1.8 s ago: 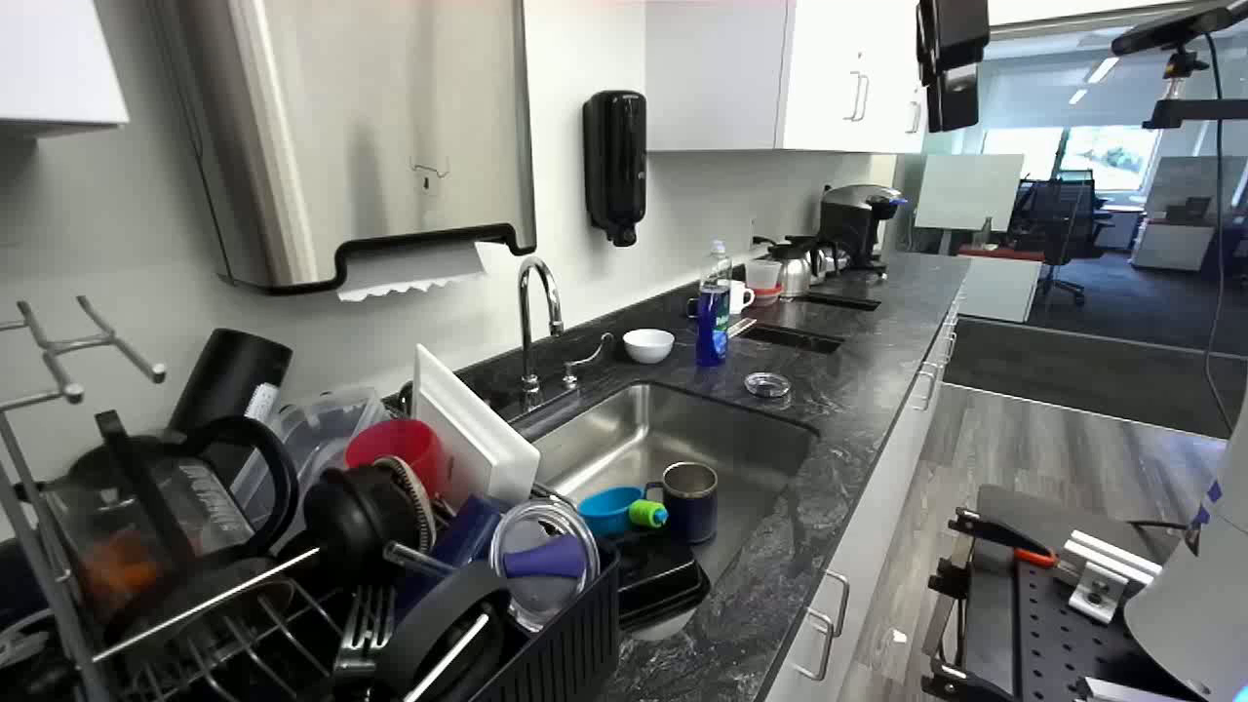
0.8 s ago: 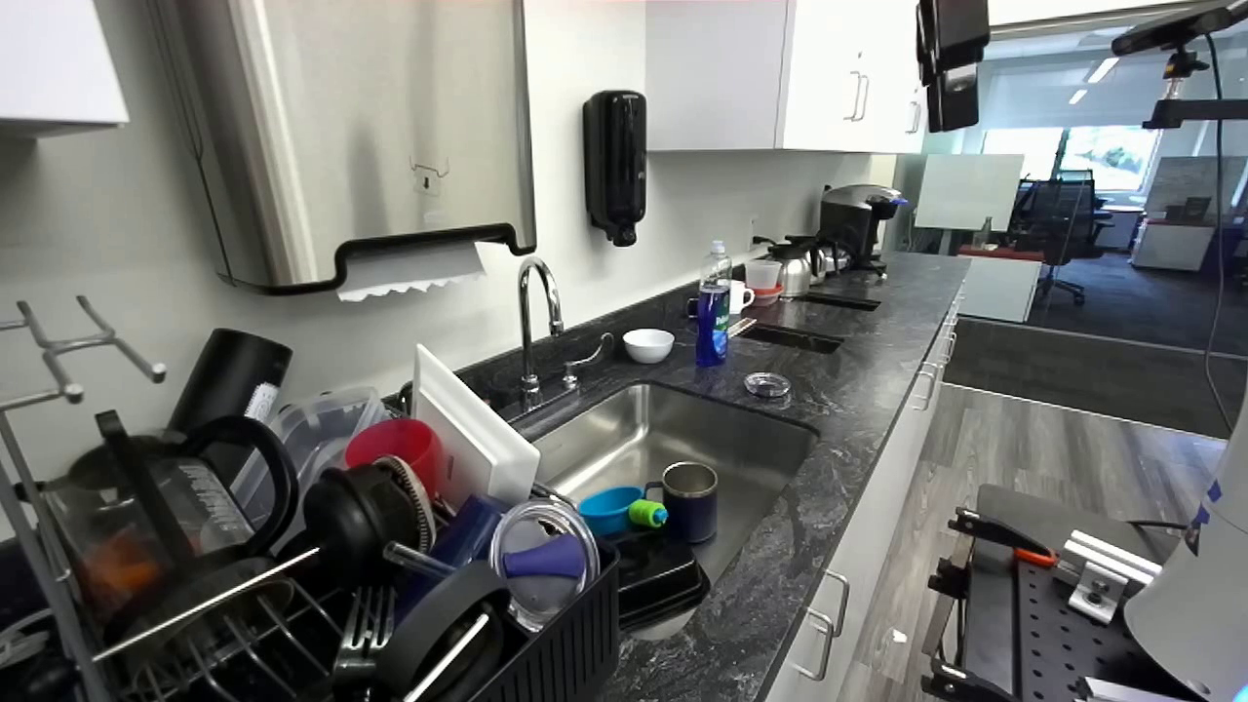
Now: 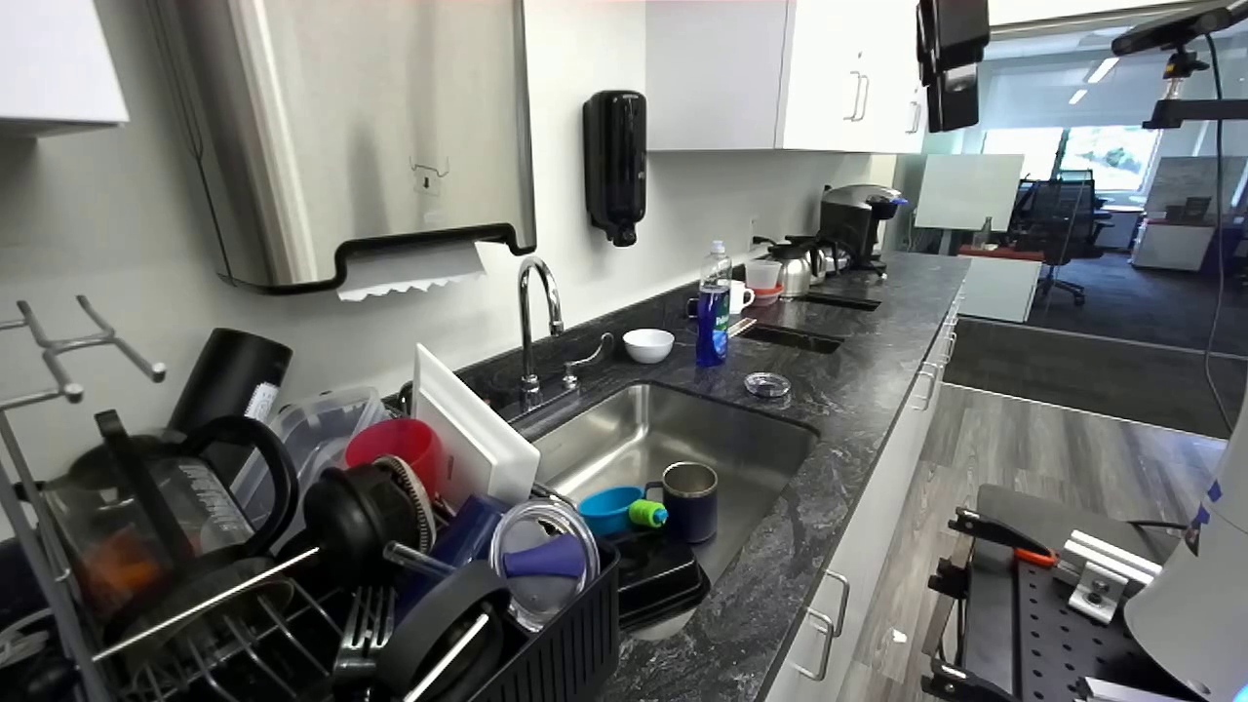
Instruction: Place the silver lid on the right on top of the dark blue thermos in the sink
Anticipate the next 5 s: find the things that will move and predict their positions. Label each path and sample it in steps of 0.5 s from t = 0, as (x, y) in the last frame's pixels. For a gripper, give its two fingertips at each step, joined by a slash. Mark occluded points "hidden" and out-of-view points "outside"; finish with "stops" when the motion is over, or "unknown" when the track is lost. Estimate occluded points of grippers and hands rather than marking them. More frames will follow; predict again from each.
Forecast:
gripper: (942, 130)/(957, 128) (942, 130)/(957, 128) (942, 130)/(957, 128) (942, 130)/(957, 128) (942, 130)/(957, 128) (942, 130)/(957, 128) (942, 130)/(957, 128) (942, 130)/(957, 128) (870, 145)/(868, 149) (830, 172)/(817, 191) (826, 202)/(809, 234)

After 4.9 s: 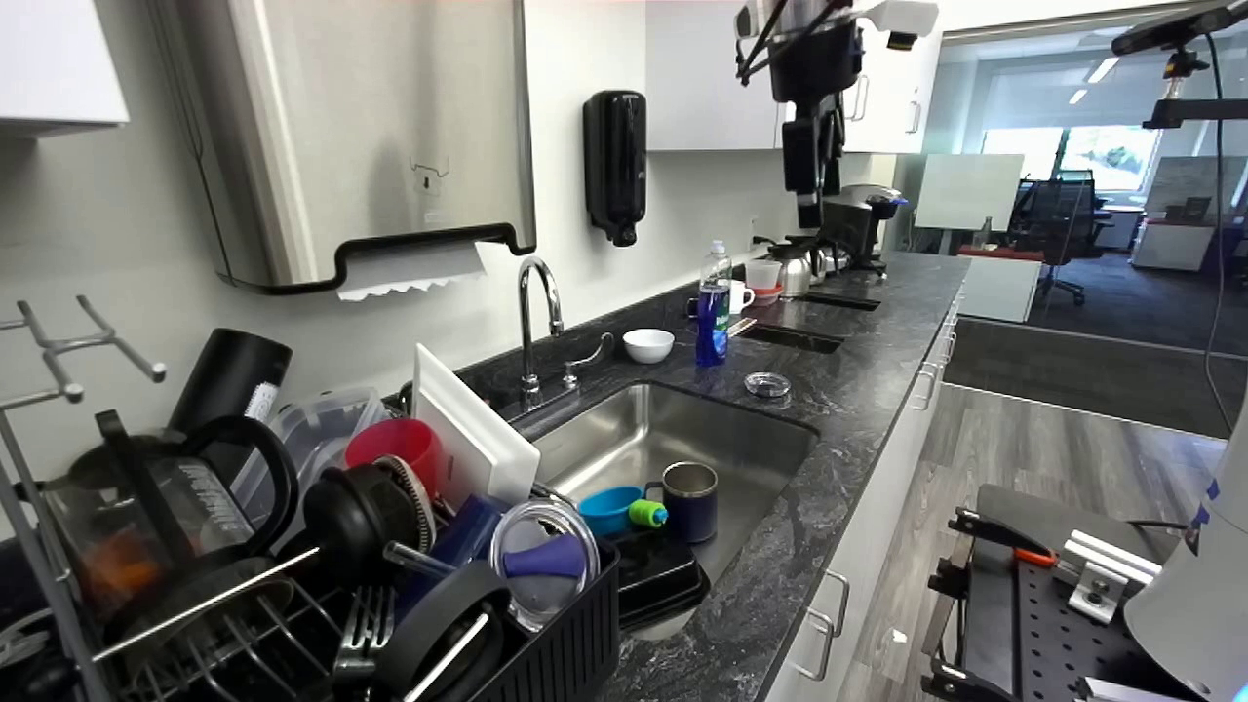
gripper: (829, 196)/(812, 226) (811, 241)/(795, 280) (817, 255)/(802, 297) (816, 254)/(801, 296) (816, 254)/(801, 296) (796, 295)/(776, 334) (780, 309)/(759, 352) (779, 326)/(757, 370) (782, 336)/(759, 379) (788, 349)/(765, 391) (786, 351)/(763, 393)

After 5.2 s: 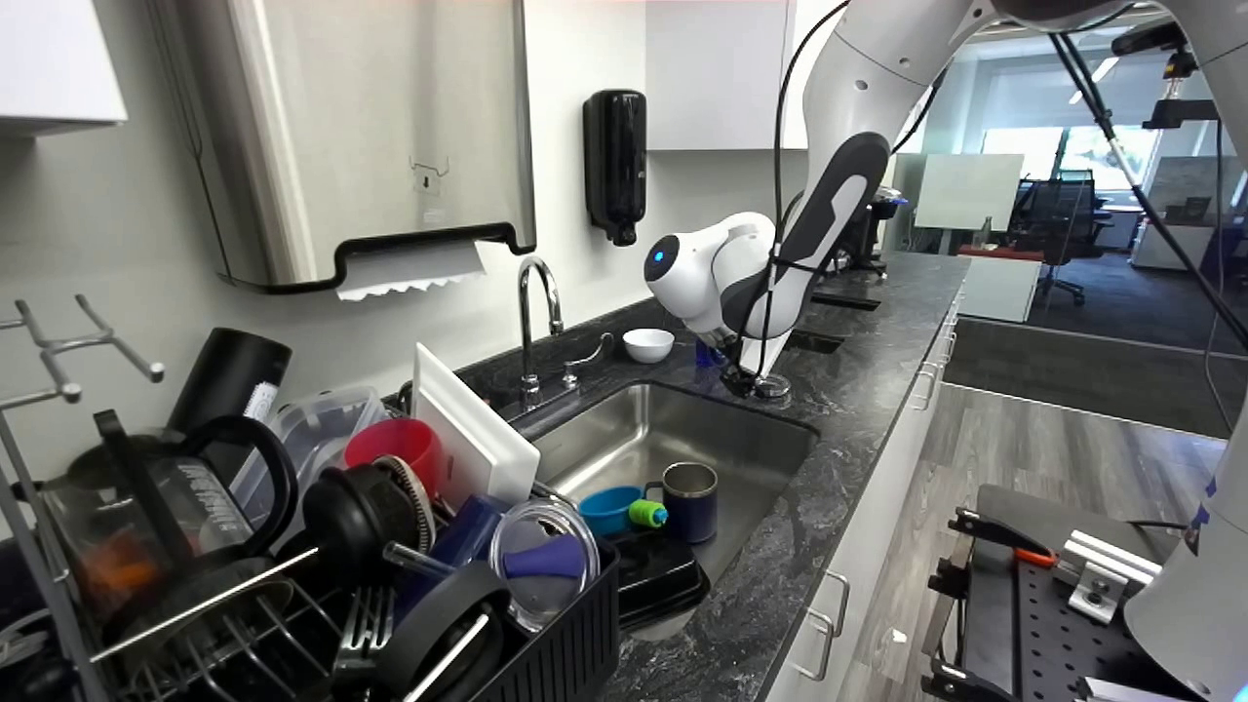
gripper: (786, 351)/(763, 393) (785, 351)/(762, 393) (783, 358)/(759, 398) (776, 351)/(753, 390) (777, 353)/(754, 391) (781, 351)/(758, 389) (781, 357)/(759, 395) (776, 365)/(759, 394) (768, 373)/(763, 383) (765, 375)/(764, 378) (747, 380)/(745, 383)

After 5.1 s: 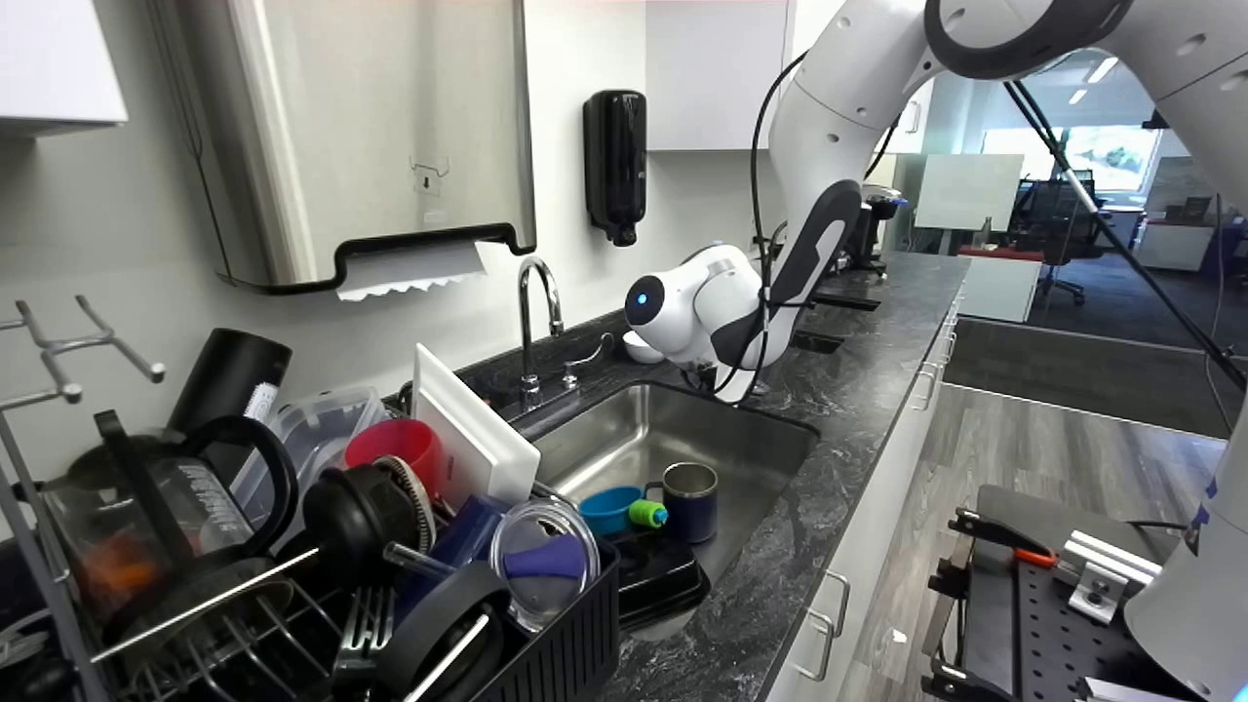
silver round lid: (743, 378) hidden hidden hidden hidden hidden hidden hidden (692, 433) stops
gripper: (741, 380)/(739, 383) (731, 376)/(730, 379) (715, 380)/(714, 383) (706, 384)/(705, 388) (705, 389)/(704, 393) (705, 404)/(705, 409) (697, 416)/(696, 421) (686, 428)/(686, 433) stops

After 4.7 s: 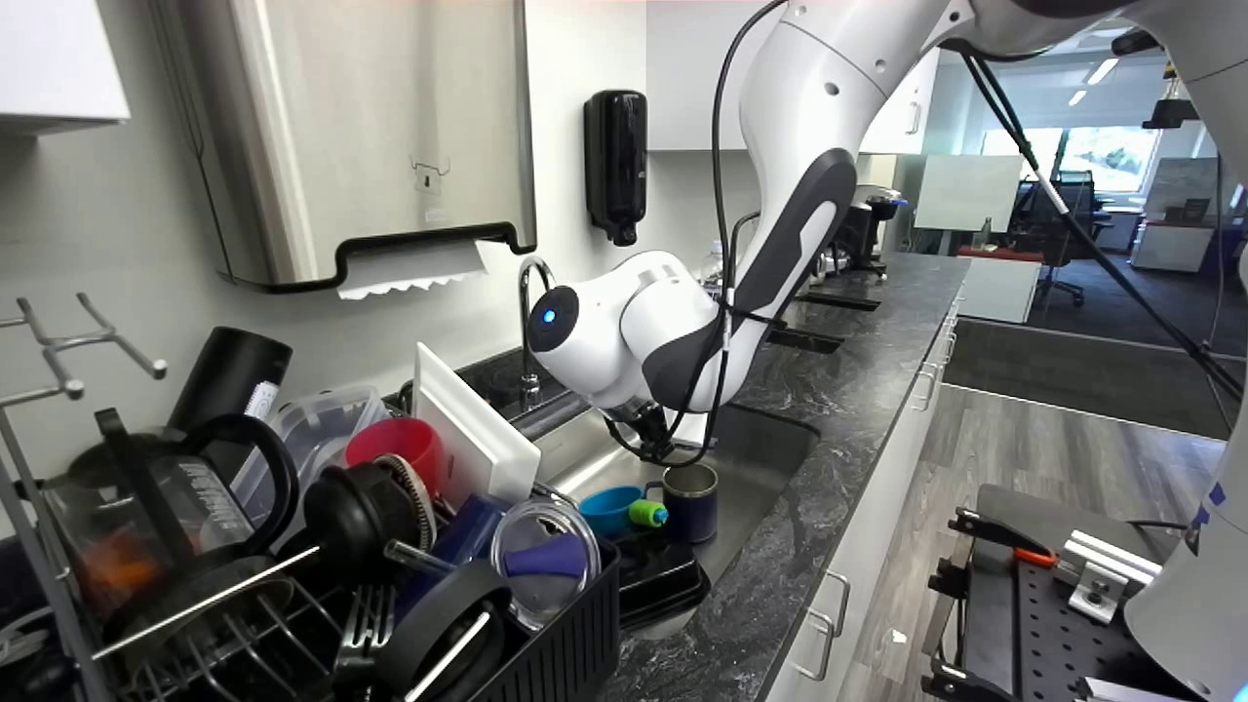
silver round lid: (692, 433) (692, 433) (692, 439) (689, 446) (686, 453) (688, 461) (692, 466) (692, 470) hidden hidden hidden
gripper: (683, 435)/(682, 439) (682, 435)/(681, 440) (682, 440)/(681, 444) (676, 443)/(675, 447) (675, 452)/(674, 456) (681, 462)/(680, 466) stops

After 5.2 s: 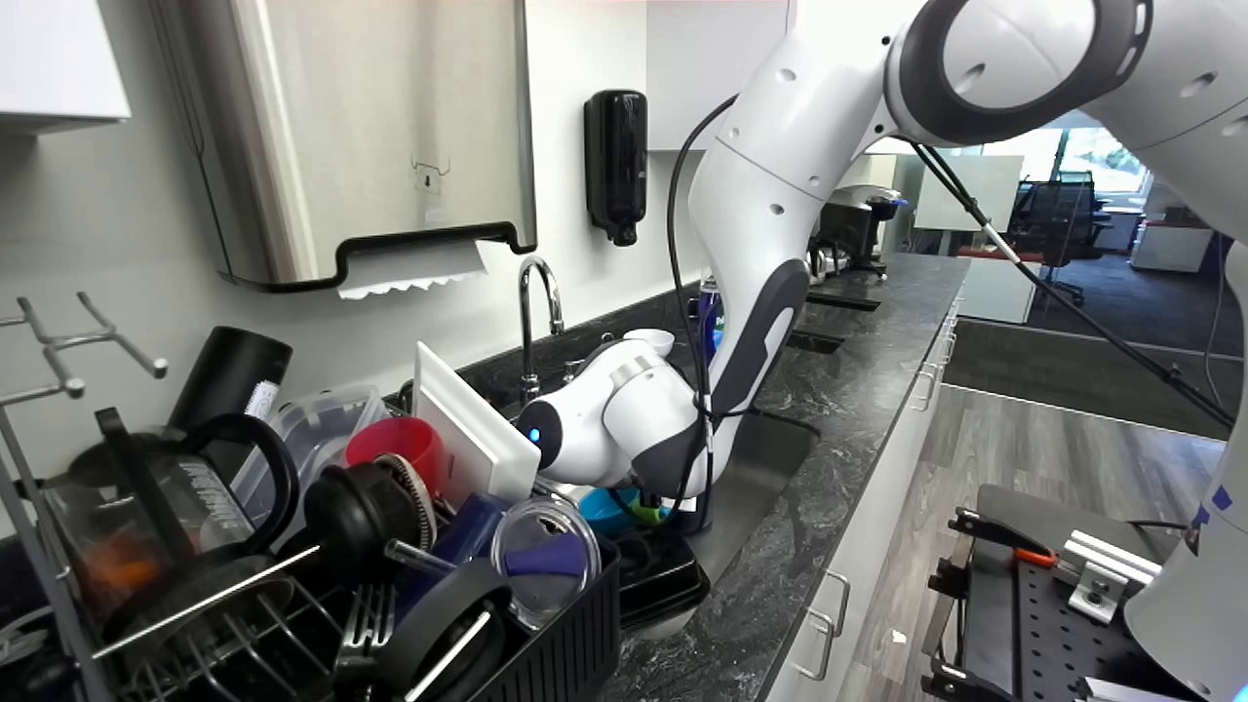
gripper: (680, 466)/(679, 470) (682, 465)/(681, 469) (684, 464)/(684, 468) (685, 456)/(683, 474) (678, 445)/(672, 492) (666, 435)/(655, 487) (672, 414)/(659, 463) (685, 401)/(672, 446) (699, 395)/(688, 435) (696, 405)/(691, 424) (697, 418)/(697, 418)

